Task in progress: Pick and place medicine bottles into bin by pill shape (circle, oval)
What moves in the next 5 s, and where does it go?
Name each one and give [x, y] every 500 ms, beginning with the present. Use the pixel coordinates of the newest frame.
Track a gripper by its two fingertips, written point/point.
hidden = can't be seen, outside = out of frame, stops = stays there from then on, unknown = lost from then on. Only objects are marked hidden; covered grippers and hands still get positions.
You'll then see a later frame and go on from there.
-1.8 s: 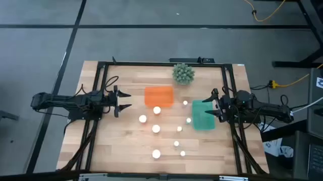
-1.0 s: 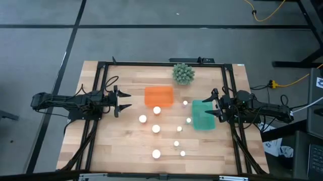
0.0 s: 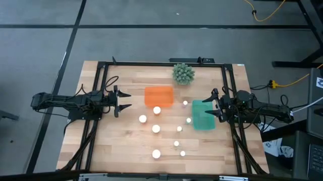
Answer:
robot's left gripper: [131, 96]/[132, 105] [131, 96]/[132, 105] [131, 96]/[132, 105] [131, 94]/[132, 103] [122, 79]/[125, 88] [117, 73]/[123, 80] [120, 75]/[124, 82] [127, 81]/[130, 89] [135, 87]/[137, 94] [138, 82]/[141, 89] [144, 86]/[146, 93]
robot's right gripper: [205, 111]/[202, 102] [209, 108]/[206, 98] [207, 100]/[206, 91] [209, 87]/[212, 79] [205, 76]/[211, 70] [200, 68]/[207, 62] [194, 81]/[200, 75] [196, 90]/[200, 84] [197, 98]/[200, 91] stops

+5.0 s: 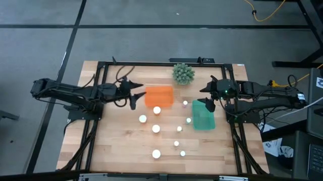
large white-capped medicine bottle: [143, 120] [143, 120] [143, 120] [143, 120] [143, 120] [143, 120] [143, 120] [143, 120] [143, 120] [143, 118] [144, 113]
robot's left gripper: [144, 86]/[146, 93] [139, 106]/[141, 113] [137, 116]/[138, 123] [137, 116]/[138, 123] [137, 117]/[138, 124] [136, 116]/[138, 123] [135, 115]/[137, 123] [133, 115]/[135, 123] [143, 117]/[144, 125] [144, 115]/[146, 124] [146, 116]/[147, 123]
robot's right gripper: [198, 100]/[200, 92] [198, 100]/[200, 92] [198, 100]/[200, 92] [199, 101]/[201, 94] [200, 104]/[202, 97] stops

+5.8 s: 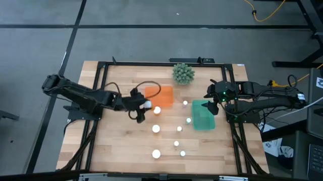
large white-capped medicine bottle: [145, 105] [150, 97] [154, 92] [153, 94] hidden hidden [153, 96] stops
robot's left gripper: [150, 101]/[152, 107] [158, 90]/[160, 95] [154, 91]/[156, 95] [153, 91]/[156, 97] [156, 88]/[158, 95] [150, 102]/[152, 110] [143, 114]/[145, 122] [149, 122]/[149, 130] [154, 125]/[154, 133] [161, 127]/[160, 135] [162, 127]/[161, 133]

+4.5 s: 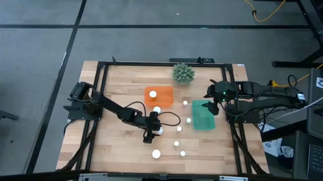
large white-capped medicine bottle: [158, 131] [159, 129] [164, 116] [169, 100] [168, 97] stops
robot's left gripper: [161, 127]/[160, 135] [162, 127]/[161, 133] [168, 119]/[167, 125] [170, 89]/[170, 95] [168, 93]/[169, 98] [168, 93]/[169, 99] [167, 92]/[169, 99] [168, 89]/[169, 98] [162, 96]/[164, 105] [150, 129]/[147, 140] [157, 149]/[153, 159]

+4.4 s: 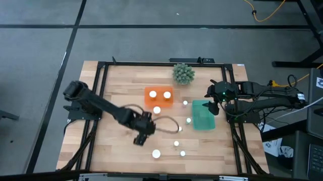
large white-capped medicine bottle: [156, 154] [157, 154] [157, 153] [157, 152] [160, 116] [159, 86] [160, 90] stops
robot's left gripper: [151, 126]/[148, 136] [155, 147]/[151, 157] [163, 147]/[159, 158] [162, 148]/[160, 155] [165, 113]/[164, 119] [162, 84]/[163, 90] [162, 89]/[163, 94] [162, 87]/[163, 94] [162, 86]/[164, 93] [154, 108]/[155, 116] [150, 114]/[151, 122]

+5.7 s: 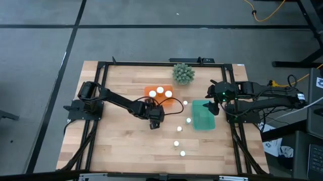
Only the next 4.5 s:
large white-capped medicine bottle: hidden [162, 114] hidden hidden hidden [161, 98] stops
robot's left gripper: [156, 109]/[158, 117] [159, 113]/[160, 121] [163, 110]/[165, 118] [164, 113]/[165, 119] [161, 97]/[163, 103] [161, 95]/[162, 100] [160, 94]/[162, 100] [160, 94]/[163, 101] [156, 90]/[158, 99] [143, 98]/[143, 107]

